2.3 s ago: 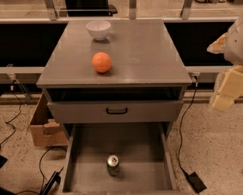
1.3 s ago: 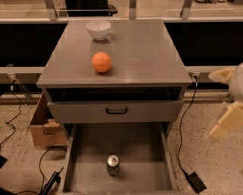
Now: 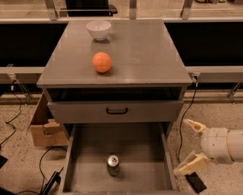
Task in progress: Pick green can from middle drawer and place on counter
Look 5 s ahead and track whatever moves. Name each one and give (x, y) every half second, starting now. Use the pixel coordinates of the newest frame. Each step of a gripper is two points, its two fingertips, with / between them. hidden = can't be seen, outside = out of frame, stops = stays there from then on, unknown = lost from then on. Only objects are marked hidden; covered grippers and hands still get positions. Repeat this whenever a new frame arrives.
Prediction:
green can: (113, 165) (113, 165) (113, 165) (113, 165) (113, 165) (112, 166) (111, 166) (111, 166) (111, 166) (115, 164) (117, 160)
robot gripper: (184, 121)/(175, 173) (156, 129)/(148, 177) (136, 136)/(129, 181) (122, 141)/(116, 182) (115, 142)/(109, 181) (108, 149)/(104, 175) (104, 153)/(102, 173) (104, 155)/(102, 172) (104, 156)/(103, 171) (108, 153)/(107, 169) (110, 149)/(109, 164)

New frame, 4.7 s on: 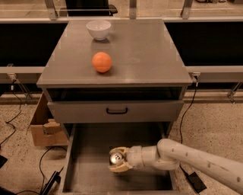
green can: (117, 163) (117, 160) (117, 160) (116, 160) (117, 160) (121, 155) (124, 150) (122, 121) (121, 86) (136, 69) (146, 62)
robot gripper: (110, 152)/(109, 168) (110, 149)/(109, 164) (110, 149)/(109, 164) (110, 149)/(108, 164) (110, 149)/(109, 164) (112, 143)/(112, 160) (114, 137)/(115, 155) (111, 106)/(109, 123) (111, 67)/(106, 84) (128, 50)/(120, 64) (137, 44)/(129, 57)

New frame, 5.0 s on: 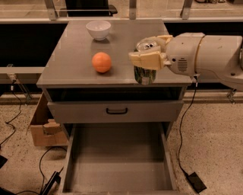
green can: (146, 62) (148, 58) (156, 43) (168, 22) (169, 21) (164, 31) (159, 40) (160, 44) stops
robot gripper: (137, 44)/(129, 57) (140, 40)/(132, 52) (150, 26)/(142, 34) (163, 7)/(156, 10) (164, 7)/(157, 9) (159, 17)/(153, 20) (155, 27)/(148, 31) (157, 30)/(151, 35) (158, 31)/(151, 36) (158, 30)/(149, 37) (156, 29)/(144, 39)

